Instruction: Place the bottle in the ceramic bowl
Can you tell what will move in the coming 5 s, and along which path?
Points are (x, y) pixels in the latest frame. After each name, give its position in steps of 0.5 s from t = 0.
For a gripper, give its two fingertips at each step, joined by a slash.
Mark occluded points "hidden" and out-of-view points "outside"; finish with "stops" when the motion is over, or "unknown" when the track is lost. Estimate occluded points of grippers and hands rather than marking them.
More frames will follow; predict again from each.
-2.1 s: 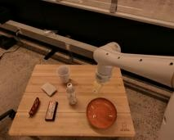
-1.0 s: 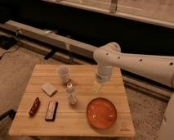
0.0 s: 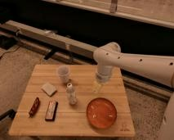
clear plastic bottle: (71, 95) (71, 95) (71, 95) (70, 94) (68, 94) (66, 94) (64, 95) (61, 95) stops
robot's right gripper: (95, 95)/(106, 82) (91, 102)/(101, 87) (80, 110)/(89, 94) (72, 107)/(81, 93) (66, 104)/(74, 89) (60, 105)/(68, 90) stops

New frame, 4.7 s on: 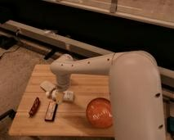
clear plastic bottle: (61, 96) (61, 96) (61, 96) (61, 96) (62, 96) (66, 94) (73, 94) (85, 102) (97, 111) (102, 113) (102, 112)
robot's right gripper: (59, 105)/(67, 90) (59, 103)/(66, 88) (59, 101)/(66, 86) (58, 103)/(64, 88) (60, 102)/(63, 94) (63, 95)/(64, 94) (70, 94)/(70, 93) (81, 100)/(82, 99) (93, 114)/(99, 106) (94, 119)/(105, 108) (93, 117)/(104, 106)

